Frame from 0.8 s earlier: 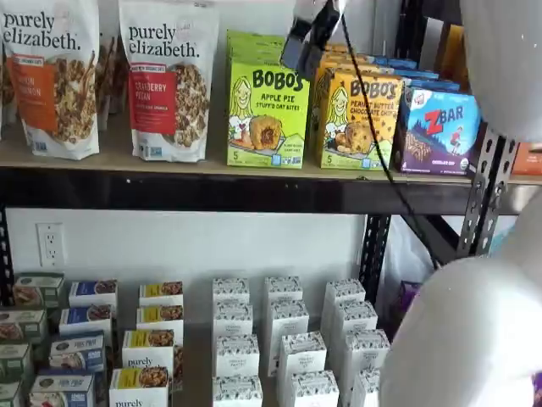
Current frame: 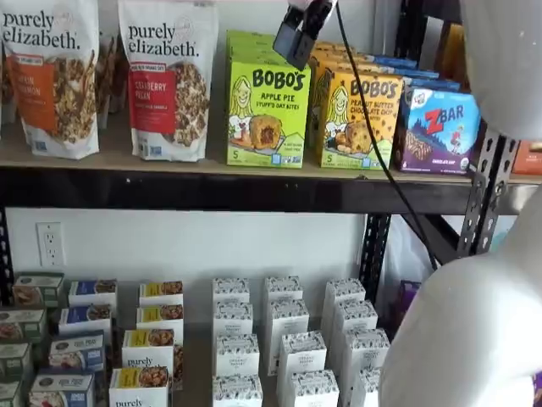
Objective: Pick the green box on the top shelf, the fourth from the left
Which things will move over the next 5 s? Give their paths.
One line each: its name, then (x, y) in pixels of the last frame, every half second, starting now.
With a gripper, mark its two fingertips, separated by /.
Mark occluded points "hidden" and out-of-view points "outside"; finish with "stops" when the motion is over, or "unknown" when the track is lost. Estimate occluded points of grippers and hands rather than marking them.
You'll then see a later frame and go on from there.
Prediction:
robot gripper: (298, 68)/(281, 53) (290, 68)/(277, 48) (286, 66)/(276, 45) (288, 73)/(279, 52) (290, 83)/(281, 57) (290, 92)/(282, 61) (288, 100)/(283, 66) (286, 104)/(283, 72) (284, 105)/(283, 76) (284, 105)/(282, 83) (284, 104)/(282, 87)

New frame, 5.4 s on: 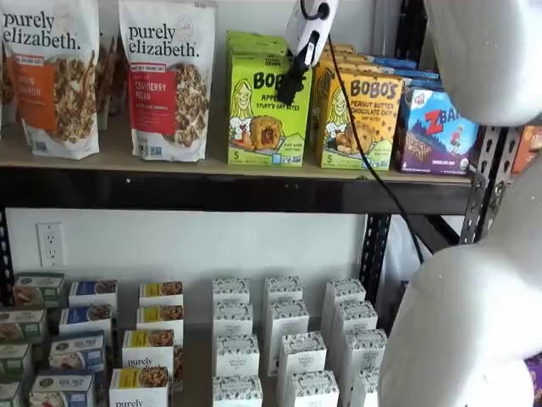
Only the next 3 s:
green Bobo's apple pie box: (268, 109) (271, 108) (278, 113) (287, 124) (299, 138) (310, 148) (319, 165)
robot gripper: (285, 103)/(283, 87) (288, 99)/(286, 84) (295, 103)/(292, 88) (305, 112)/(302, 98) (317, 127)/(314, 111) (329, 137)/(324, 120) (338, 154)/(334, 137)

